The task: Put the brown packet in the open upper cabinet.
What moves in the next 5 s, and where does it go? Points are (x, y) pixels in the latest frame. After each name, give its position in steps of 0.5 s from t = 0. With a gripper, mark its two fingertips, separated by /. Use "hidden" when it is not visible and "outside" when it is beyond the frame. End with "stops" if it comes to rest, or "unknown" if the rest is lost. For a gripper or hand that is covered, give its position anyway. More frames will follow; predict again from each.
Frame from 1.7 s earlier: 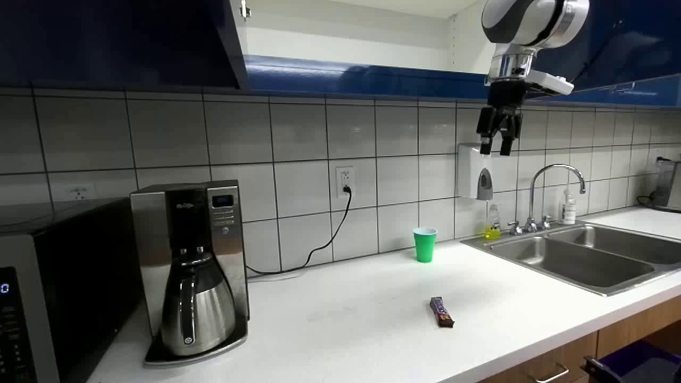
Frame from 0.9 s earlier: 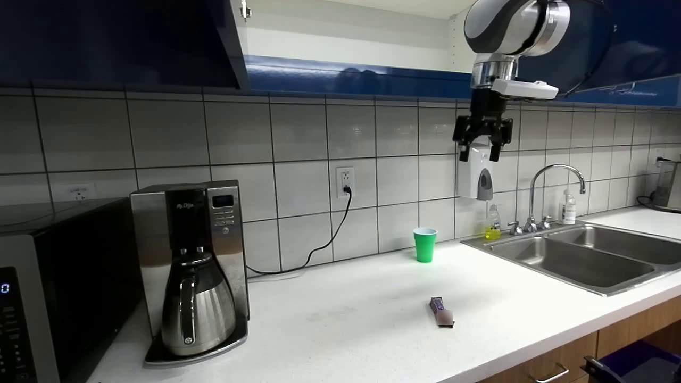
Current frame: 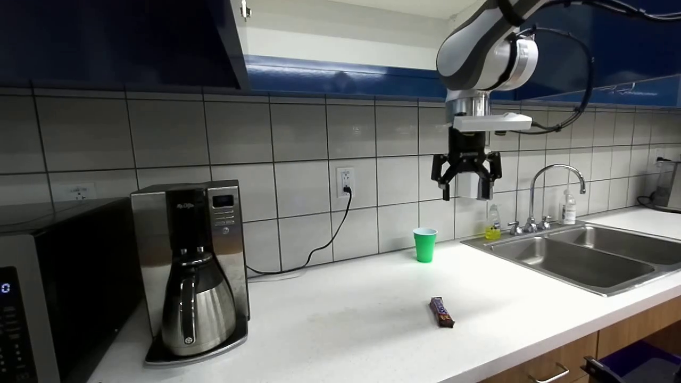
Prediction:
gripper: (484, 198)/(448, 200) (480, 218)/(444, 221) (474, 242)/(440, 244) (467, 258)/(434, 260) (461, 273)/(428, 276) (453, 285)/(420, 288) (451, 298)/(419, 301) (456, 305)/(423, 307) (456, 308)/(423, 311) (457, 310)/(424, 313) (446, 313)/(427, 315)

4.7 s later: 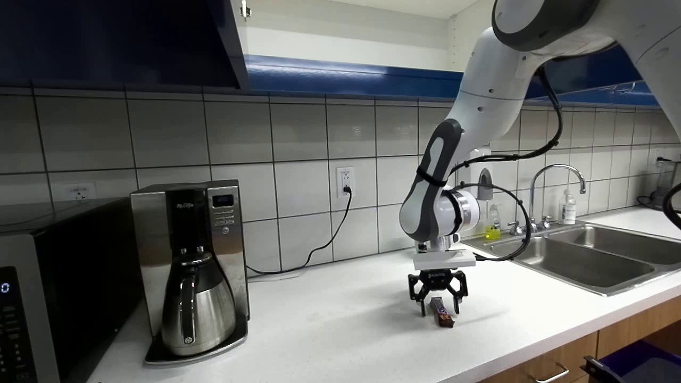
brown snack packet: (442, 312) (438, 309) (434, 305) (432, 291) (436, 277) (452, 256) (474, 222) (486, 175) (480, 104) (470, 40) (440, 25)
gripper: (456, 312)/(425, 315) (440, 313)/(428, 315) (438, 312)/(429, 313) (435, 293)/(426, 293) (437, 277)/(429, 278) (451, 264)/(444, 266) (476, 230)/(469, 232) (490, 179)/(482, 181) (486, 96)/(478, 97) (471, 42)/(463, 42) (442, 26)/(434, 27)

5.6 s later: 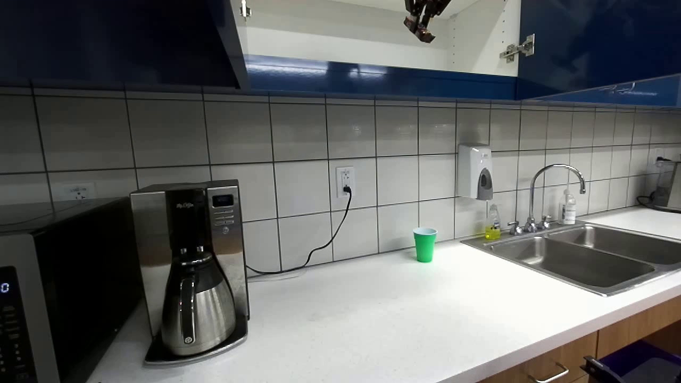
brown snack packet: (419, 30) (408, 43) (402, 53) (399, 59) (397, 63) stops
gripper: (421, 32)/(414, 32) (410, 46)/(403, 46) (404, 57)/(397, 57) (402, 62)/(395, 62) (399, 66)/(392, 66) (406, 67)/(387, 67) (412, 58)/(386, 59) (417, 45)/(390, 45) (427, 50)/(399, 49) (447, 59)/(419, 58) (467, 97)/(440, 97)

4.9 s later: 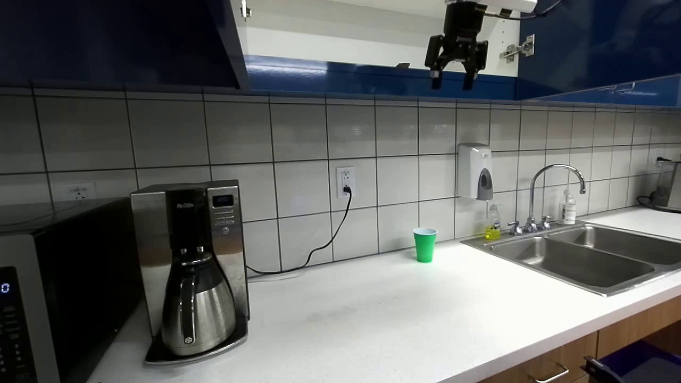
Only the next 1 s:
gripper: (465, 90)/(438, 90) (477, 142)/(451, 144) (485, 173)/(461, 179)

